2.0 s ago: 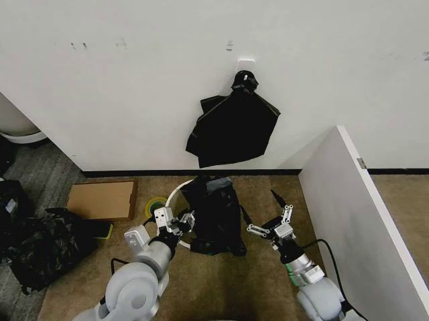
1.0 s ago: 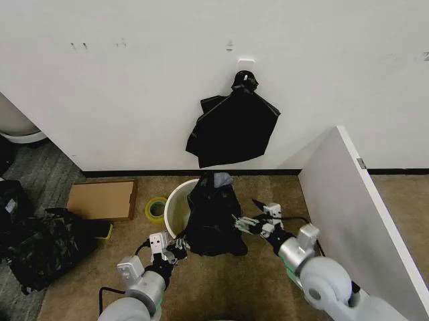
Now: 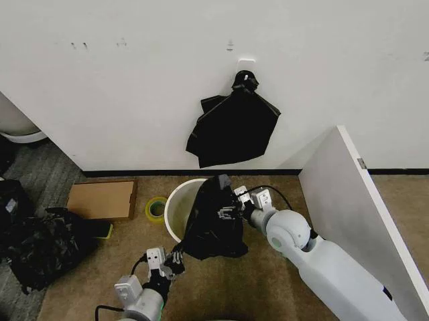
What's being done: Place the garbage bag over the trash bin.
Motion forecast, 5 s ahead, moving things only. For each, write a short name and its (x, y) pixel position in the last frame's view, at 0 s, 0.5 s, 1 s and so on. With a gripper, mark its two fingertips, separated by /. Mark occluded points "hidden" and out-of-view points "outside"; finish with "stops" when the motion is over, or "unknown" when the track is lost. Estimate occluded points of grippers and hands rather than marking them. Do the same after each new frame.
black garbage bag: (214, 219) (210, 215) (215, 212) (221, 208) (227, 205) (227, 204) (228, 203) (225, 207) (222, 208) (215, 211) (208, 214)
white trash bin: (200, 213) (200, 213) (210, 210) (221, 207) (231, 205) (233, 204) (235, 204) (234, 204) (231, 205) (223, 210) (214, 215)
robot's left gripper: (185, 243)/(185, 243) (184, 232)/(184, 231) (184, 230)/(184, 230) (187, 227)/(187, 227) (188, 218)/(188, 218) (173, 211)/(174, 211) (186, 206)/(199, 215) (198, 190)/(213, 217) (198, 185)/(207, 200) (197, 187)/(197, 187) (173, 179)/(173, 179)
robot's right gripper: (237, 198)/(216, 208) (244, 202)/(224, 212) (242, 208)/(231, 213) (244, 210)/(244, 211) (260, 191)/(259, 191) (262, 190)/(261, 190) (267, 187)/(267, 187) (258, 182)/(258, 182) (253, 182)/(252, 183) (250, 184)/(250, 185) (238, 188)/(237, 188)

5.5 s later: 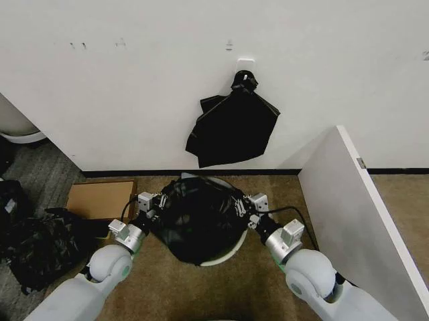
black garbage bag: (200, 217) (209, 204) (211, 195) (205, 196) (201, 196) (202, 196) (204, 197) (210, 202) (215, 208) stops
white trash bin: (204, 221) (214, 206) (218, 195) (214, 191) (211, 188) (212, 189) (213, 191) (213, 198) (214, 204) stops
robot's left gripper: (172, 185)/(172, 185) (162, 184)/(171, 186) (190, 193)/(205, 209) (191, 199)/(205, 213) (193, 206)/(205, 219) (200, 214)/(205, 219) (204, 219)/(204, 219) (214, 254)/(214, 254) (217, 256)/(217, 256) (208, 248)/(208, 248) (201, 239)/(201, 240)
robot's right gripper: (232, 188)/(231, 188) (244, 180)/(243, 180) (242, 175)/(242, 176) (236, 175)/(235, 175) (234, 174)/(234, 174) (236, 173)/(235, 174) (237, 173)/(237, 174) (238, 175)/(237, 175) (245, 180)/(244, 180) (243, 185)/(243, 185) (243, 183)/(243, 183)

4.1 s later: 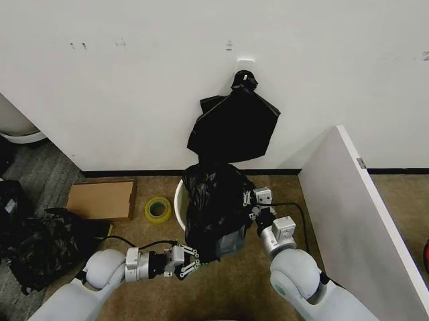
black garbage bag: (217, 209) (217, 208) (217, 207) (221, 204) (227, 194) (225, 193) (221, 195) (218, 197) (215, 202) (212, 206) (209, 207)
white trash bin: (214, 205) (213, 203) (212, 201) (219, 197) (226, 190) (225, 188) (221, 190) (219, 194) (219, 202) (217, 208) (213, 209)
robot's left gripper: (217, 258)/(217, 258) (206, 246)/(206, 246) (200, 238)/(200, 238) (198, 249)/(198, 258) (184, 212)/(196, 227) (180, 193)/(196, 205) (192, 194)/(198, 198) (191, 196)/(191, 196) (178, 197)/(178, 197) (170, 200)/(170, 200) (171, 204)/(171, 204)
robot's right gripper: (244, 182)/(244, 182) (243, 184)/(243, 184) (243, 184)/(243, 184) (250, 178)/(250, 178) (257, 168)/(257, 168) (253, 167)/(253, 168) (247, 168)/(247, 169) (247, 170)/(246, 170) (251, 185)/(251, 185) (250, 188)/(249, 188) (241, 186)/(241, 186)

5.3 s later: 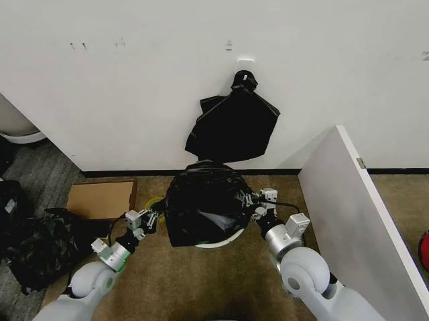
black garbage bag: (208, 205) (219, 200) (210, 203) (210, 203) (209, 202) (206, 204) (201, 210) (198, 212) (197, 206) (198, 206) (201, 213)
white trash bin: (211, 207) (220, 201) (212, 203) (212, 203) (211, 203) (208, 205) (202, 208) (199, 208) (199, 203) (200, 201) (202, 206)
robot's left gripper: (166, 201)/(167, 202) (169, 203)/(177, 217) (181, 198)/(193, 221) (189, 204)/(197, 224) (200, 218)/(202, 224) (206, 227)/(206, 227) (223, 264)/(223, 264) (210, 258)/(210, 258) (193, 252)/(193, 252) (188, 252)/(189, 254) (181, 233)/(182, 252)
robot's right gripper: (240, 185)/(240, 185) (250, 184)/(250, 184) (240, 181)/(239, 181) (239, 181)/(239, 181) (238, 180)/(237, 180) (238, 179)/(238, 179) (230, 187)/(229, 187) (229, 188)/(228, 188) (232, 181)/(232, 182) (236, 181)/(236, 181) (243, 179)/(242, 180)

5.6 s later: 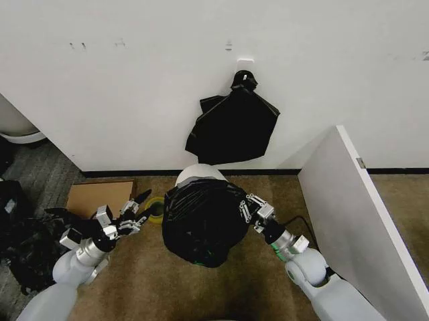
black garbage bag: (204, 221) (200, 222) (196, 224) (196, 224) (195, 225) (195, 225) (194, 224) (194, 224) (193, 225) (195, 217) (220, 211)
white trash bin: (204, 211) (201, 213) (197, 215) (196, 215) (196, 215) (196, 215) (196, 214) (195, 214) (195, 215) (198, 212) (221, 209)
robot's left gripper: (152, 193)/(153, 208) (166, 200)/(168, 211) (159, 201)/(159, 205) (161, 198)/(161, 212) (160, 201)/(159, 206) (157, 204)/(157, 204) (159, 201)/(158, 207) (160, 204)/(159, 208) (155, 193)/(155, 193) (157, 193)/(157, 193) (170, 201)/(177, 211)
robot's right gripper: (232, 188)/(232, 188) (226, 189)/(226, 190) (225, 190)/(225, 190) (224, 191)/(224, 191) (224, 191)/(223, 192) (223, 191)/(223, 192) (223, 191)/(223, 192) (223, 191)/(223, 191) (223, 191)/(223, 191) (226, 188)/(226, 188) (256, 185)/(255, 186)

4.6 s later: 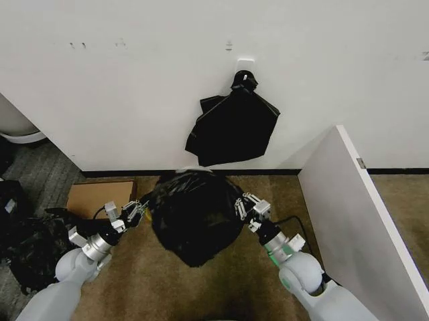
black garbage bag: (196, 215) (226, 210) (229, 216) (224, 218) (219, 218) (212, 227) (213, 218) (215, 209) (216, 202) (217, 202) (214, 209)
white trash bin: (198, 211) (227, 208) (230, 213) (226, 215) (221, 216) (213, 224) (214, 216) (216, 209) (218, 202) (221, 202) (217, 209)
robot's left gripper: (157, 193)/(159, 194) (179, 216)/(184, 233) (198, 240)/(202, 277) (205, 247)/(206, 269) (207, 254)/(207, 256) (207, 270)/(207, 270) (195, 270)/(195, 270) (197, 270)/(196, 289) (195, 209)/(206, 222) (209, 211)/(211, 211) (213, 200)/(213, 200)
robot's right gripper: (230, 185)/(230, 185) (260, 188)/(260, 188) (259, 196)/(259, 196) (256, 196)/(256, 196) (251, 195)/(251, 195) (247, 202)/(247, 202) (244, 204)/(243, 204) (247, 188)/(246, 188) (246, 179)/(245, 179) (243, 182)/(242, 182) (243, 187)/(243, 187)

